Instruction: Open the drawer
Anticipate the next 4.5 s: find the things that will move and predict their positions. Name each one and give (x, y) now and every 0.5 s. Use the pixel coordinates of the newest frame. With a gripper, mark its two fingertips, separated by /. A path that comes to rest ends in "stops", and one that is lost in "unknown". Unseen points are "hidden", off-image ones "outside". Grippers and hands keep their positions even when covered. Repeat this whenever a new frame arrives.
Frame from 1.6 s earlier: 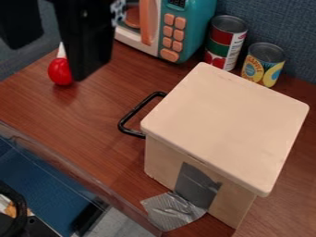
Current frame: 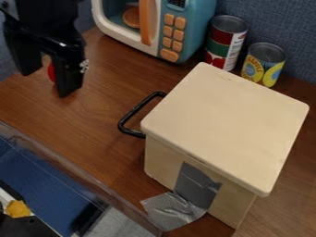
wooden drawer with red front and black handle: (210, 140) (210, 140) (210, 140) (210, 140) (210, 140) (210, 139) (197, 134) (167, 120) (156, 115) (160, 119)
black robot gripper: (30, 73)/(66, 95) (54, 98)/(87, 116) (79, 112)/(110, 126) (96, 114)/(127, 128) (108, 121)/(137, 133) (116, 129)/(135, 137) (105, 127)/(114, 131) (75, 117)/(84, 120) (65, 111)/(74, 115) (64, 110)/(73, 115)

